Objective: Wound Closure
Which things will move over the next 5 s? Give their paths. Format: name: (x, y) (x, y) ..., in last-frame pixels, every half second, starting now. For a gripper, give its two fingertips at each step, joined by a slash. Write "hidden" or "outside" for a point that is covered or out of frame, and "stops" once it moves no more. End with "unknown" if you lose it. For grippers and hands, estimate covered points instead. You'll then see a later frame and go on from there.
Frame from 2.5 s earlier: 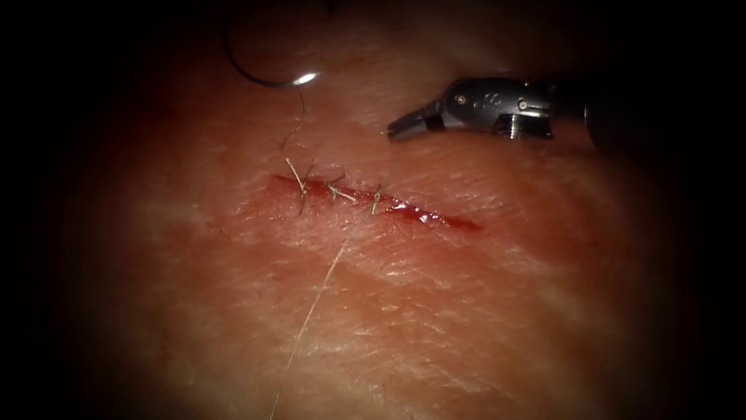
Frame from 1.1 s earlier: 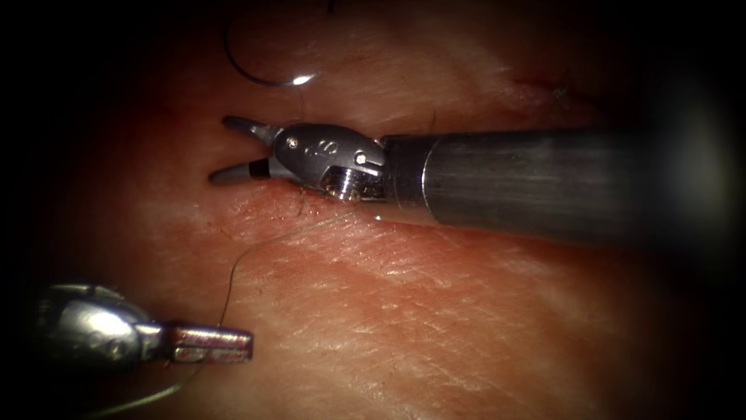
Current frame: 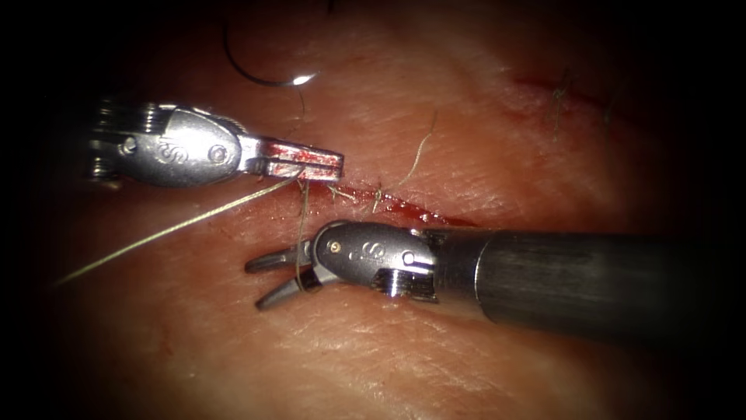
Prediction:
long suture thread: (233, 205) (260, 178) (270, 247) (277, 256) (283, 265) (293, 276) (303, 287) (304, 279) (276, 243) (242, 139) (258, 80)
short suture tail: (418, 152) (413, 151) (413, 149) (412, 149) (411, 148) (417, 155) (415, 170) (411, 164) (414, 177) (411, 220) (388, 234)
left gripper: (343, 160)/(342, 176) (382, 132)/(379, 144) (385, 184)/(382, 196) (375, 203)/(372, 214) (366, 222)/(362, 231) (384, 230)/(380, 240) (400, 236)/(396, 247) (393, 235)/(388, 246) (372, 196)/(368, 207) (347, 92)/(344, 102) outside
right gripper: (246, 267)/(256, 306) (300, 292)/(312, 332) (342, 257)/(347, 301) (366, 222)/(365, 263) (390, 187)/(382, 225) (434, 148)/(401, 189) (445, 132)/(409, 156) (416, 115)/(383, 133) (401, 143)/(394, 150) (397, 194)/(389, 203) (372, 219)/(365, 227)

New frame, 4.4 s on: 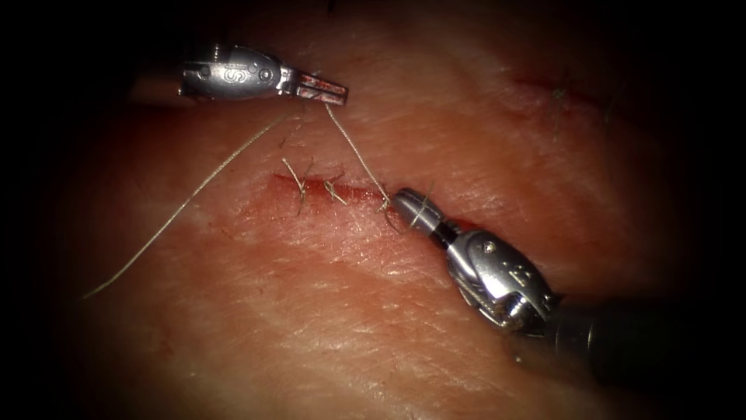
long suture thread: (239, 150) (255, 91) (266, 56) (270, 55) (277, 71) (264, 54) (242, 22) (347, 79) (322, 66) (260, 33) (232, 16)
short suture tail: (416, 217) (393, 231) (377, 241) (374, 245) (374, 249) stops
right gripper: (402, 189)/(394, 198) (377, 214)/(370, 222) (361, 232)/(354, 240) (358, 241)/(350, 249) (359, 245)/(350, 252) (374, 247)/(362, 277) (404, 247)/(384, 314) (400, 154)/(376, 214) (379, 133)/(353, 188) (354, 134)/(328, 185) (334, 137)/(309, 186)

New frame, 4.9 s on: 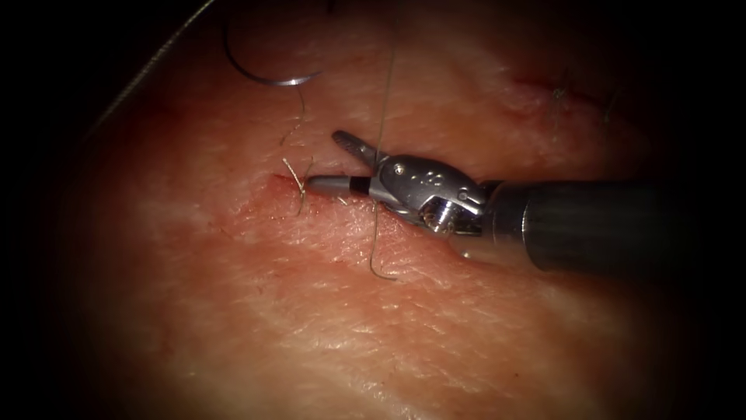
long suture thread: (210, 6) (322, 56) (302, 80) (195, 88) (224, 150) (281, 260) (288, 308) (288, 308) (288, 308) (288, 308) (282, 306)
short suture tail: (373, 253) (376, 254) (378, 254) (379, 252) (379, 252) (379, 252) (379, 252) (379, 252) (379, 252) (379, 252) (353, 223)
left gripper: outside outside outside (216, 75)/(216, 89) (200, 179)/(172, 263) (172, 171)/(118, 297) (212, 106)/(172, 221) (338, 161)/(312, 267) (409, 233)/(394, 307) (409, 274)/(407, 285) (369, 227)/(367, 239)
right gripper: (335, 134)/(308, 183) (333, 147)/(312, 197) (374, 161)/(355, 213) (444, 178)/(424, 230) (469, 189)/(448, 242) (466, 195)/(445, 248) (471, 203)/(450, 255) (476, 216)/(454, 268) (475, 223)/(453, 277) (470, 228)/(449, 281) (439, 220)/(417, 281)

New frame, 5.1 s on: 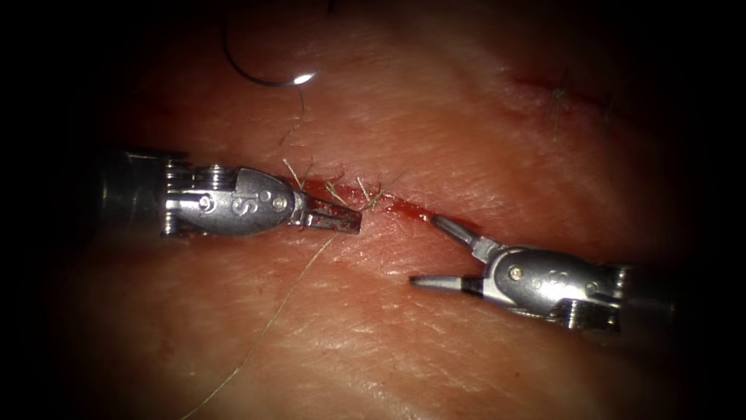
short suture tail: (347, 217) (344, 211) (345, 212) (347, 215) (345, 216) (345, 218) (285, 189) (210, 152) (207, 108) (207, 116) (207, 120)
left gripper: (361, 217)/(359, 230) (357, 207)/(355, 218) (359, 207)/(356, 219) (362, 212)/(360, 224) (360, 213)/(357, 225) (359, 217)/(357, 228) (295, 190)/(294, 202) (216, 155)/(216, 168) (222, 131)/(222, 139) (190, 107)/(186, 162) (207, 82)/(204, 146)
right gripper: (432, 218)/(410, 281) (373, 186)/(352, 249) (337, 170)/(319, 229) (324, 164)/(309, 221) (316, 160)/(306, 219) (305, 180)/(305, 202) (364, 196)/(354, 232) (439, 209)/(415, 273) (453, 212)/(427, 275) (461, 215)/(435, 279) (465, 216)/(439, 279)

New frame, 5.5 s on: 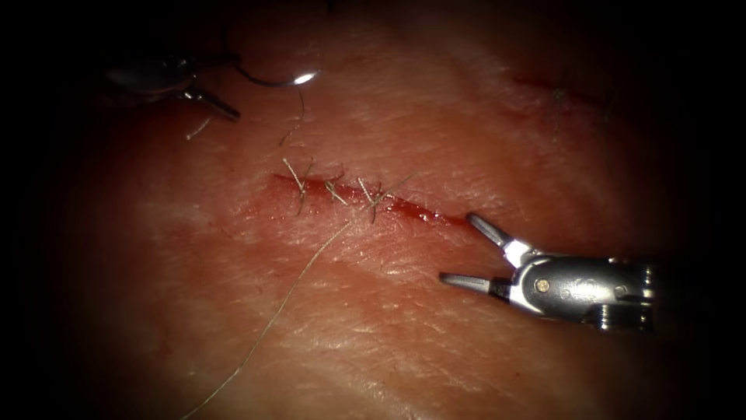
curved suture needle: (261, 70) (261, 73) (261, 76) (246, 63) (258, 89) (292, 136) (325, 175) (358, 214) (368, 228) stops
left gripper: (239, 57)/(238, 117) (257, 71)/(256, 110) (276, 84)/(274, 104) (266, 74)/(265, 85) (287, 100)/(287, 114) (326, 152)/(325, 168) (356, 199)/(351, 215) (385, 246)/(377, 262) (390, 262)/(382, 277) (389, 268)/(381, 282) (384, 264)/(376, 278)
right gripper: (467, 216)/(441, 278) (465, 215)/(438, 277) (463, 215)/(435, 277) (465, 213)/(437, 275) (484, 193)/(460, 259) (470, 171)/(455, 236) (428, 156)/(423, 214) (386, 140)/(392, 192) (357, 136)/(365, 187) (339, 135)/(348, 184) (358, 129)/(367, 178)

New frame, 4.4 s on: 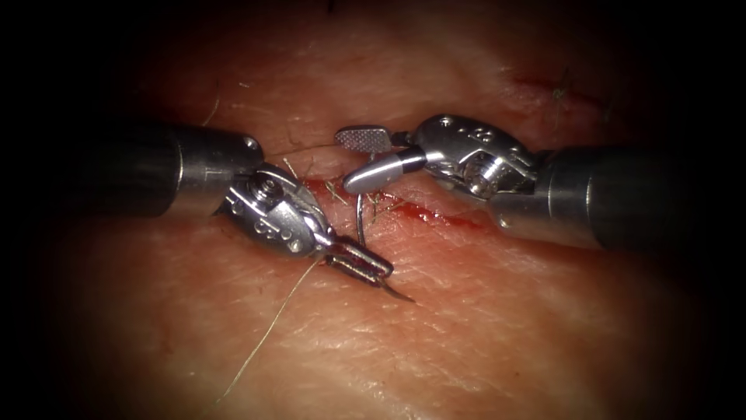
curved suture needle: (371, 233) (366, 232) (363, 231) (364, 232) (365, 233) (379, 214) (397, 186) (398, 186) (400, 180) (399, 172) (396, 166)
left gripper: (390, 268)/(382, 282) (385, 265)/(377, 279) (382, 263)/(374, 277) (385, 264)/(376, 278) (388, 265)/(379, 279) (388, 251)/(358, 288) (388, 214)/(336, 282) (392, 198)/(368, 250) (395, 206)/(384, 245) (397, 202)/(379, 253) (398, 201)/(377, 256)
right gripper: (336, 136)/(344, 186) (354, 131)/(363, 179) (367, 128)/(376, 174) (354, 141)/(360, 176) (340, 153)/(344, 178) (353, 144)/(355, 160) (384, 118)/(384, 132) (384, 117)/(384, 131) (386, 111)/(386, 125) (388, 103)/(388, 117) (387, 98)/(387, 112)

